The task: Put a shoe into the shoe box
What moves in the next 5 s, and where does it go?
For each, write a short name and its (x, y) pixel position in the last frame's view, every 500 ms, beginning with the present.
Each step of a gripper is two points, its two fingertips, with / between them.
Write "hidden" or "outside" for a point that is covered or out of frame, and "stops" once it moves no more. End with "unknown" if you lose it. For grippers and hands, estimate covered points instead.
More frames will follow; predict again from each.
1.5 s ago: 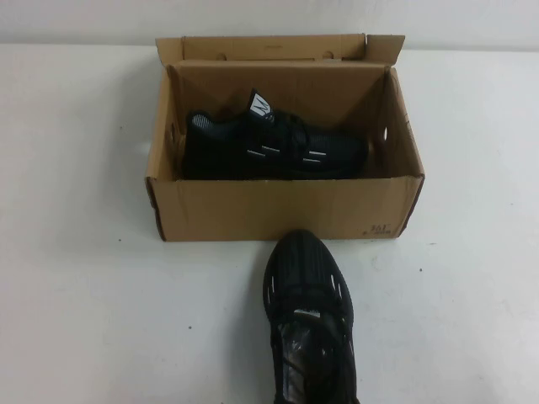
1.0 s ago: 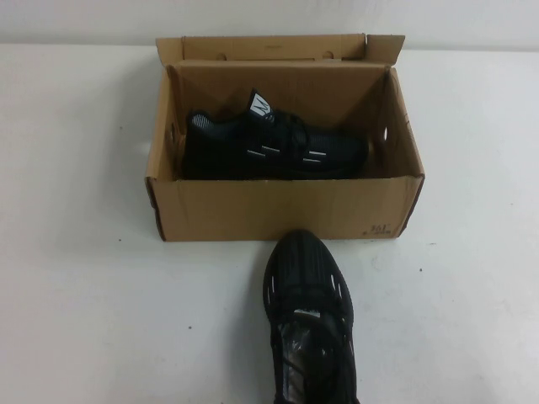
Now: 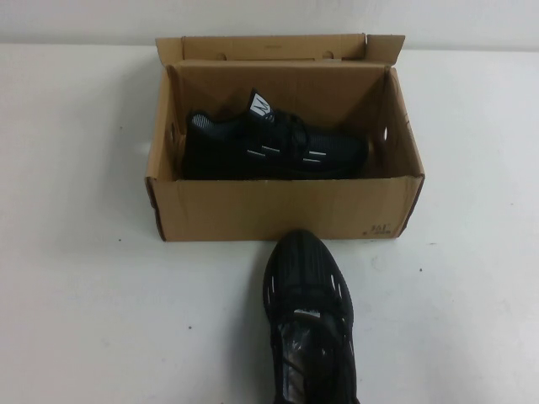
black sneaker with white stripes: (310, 324) (310, 324) (310, 324) (310, 324) (310, 324) (310, 324) (310, 324) (310, 325) (307, 330) (324, 274) (377, 247)
robot's left gripper: outside outside outside outside outside outside outside outside outside (45, 306)/(45, 306) (174, 231)/(174, 231)
robot's right gripper: outside outside outside outside outside (489, 262)/(491, 261) (309, 368)/(327, 356) (247, 379)/(286, 367) (275, 360)/(276, 359) (356, 286)/(356, 285) (426, 259)/(426, 257)

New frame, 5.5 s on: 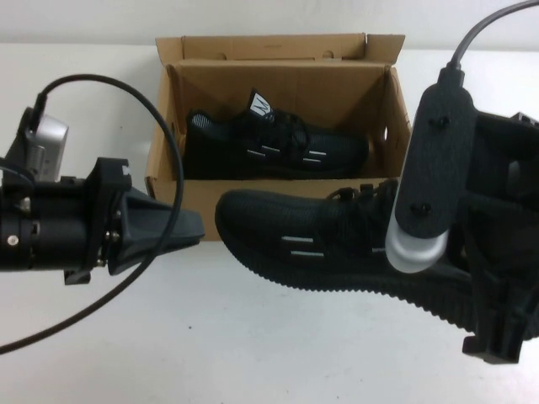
black sneaker with white stripes: (377, 250) (379, 246) (353, 245) (328, 243) (311, 224) (308, 216) (305, 215) (301, 215) (299, 216) (296, 205) (291, 201)
robot's left gripper: (200, 228)/(201, 226) (195, 233)/(216, 198) (203, 215)/(220, 165) (205, 209)/(220, 157) (207, 211)/(221, 158) (209, 188)/(213, 177) (210, 190)/(214, 180) (207, 173)/(211, 166) (205, 162)/(210, 158) (205, 160)/(210, 156) (203, 170)/(221, 149)
robot's right gripper: (424, 261)/(424, 260) (424, 258)/(424, 256) (389, 242)/(389, 240) (348, 252)/(348, 251) (335, 235)/(335, 234) (331, 237)/(331, 236) (300, 274)/(319, 201) (262, 161)/(334, 153) (272, 172)/(326, 237) (258, 137)/(284, 182) (269, 157)/(270, 159)

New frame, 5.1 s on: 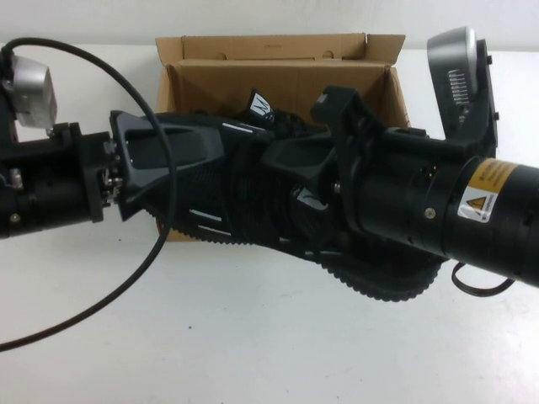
black sneaker with white stripes: (291, 200) (329, 182) (374, 147) (362, 129) (320, 113) (313, 123) (291, 150) (277, 160) (274, 167) (272, 174) (274, 175)
brown cardboard shoe box: (284, 141) (284, 141) (284, 141) (284, 141) (284, 141) (284, 143) (283, 143) (281, 144) (278, 145) (275, 147) (274, 146)
robot's left gripper: (201, 166)/(220, 145) (157, 139)/(174, 117) (116, 122)/(116, 122) (6, 218)/(7, 218) outside outside outside outside outside outside outside
robot's right gripper: (269, 156)/(270, 159) (296, 140)/(297, 143) (392, 80)/(392, 82) (338, 99)/(339, 100) (280, 74)/(282, 75) (288, 82)/(289, 83) (263, 129)/(264, 129) (243, 149)/(244, 149) (244, 166)/(245, 167) (230, 173)/(258, 188) (248, 160)/(286, 161)

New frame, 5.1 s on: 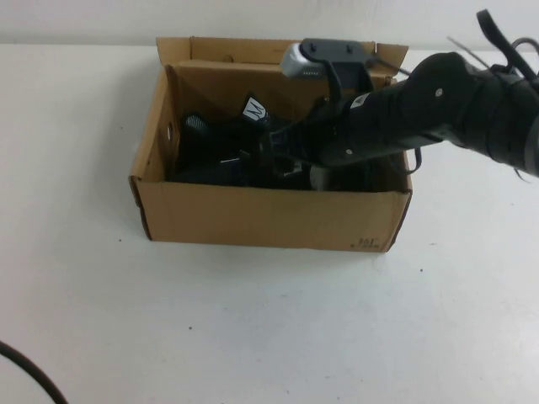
robot's right gripper: (255, 156)/(293, 154) (300, 99)/(324, 90) outside outside outside outside stops

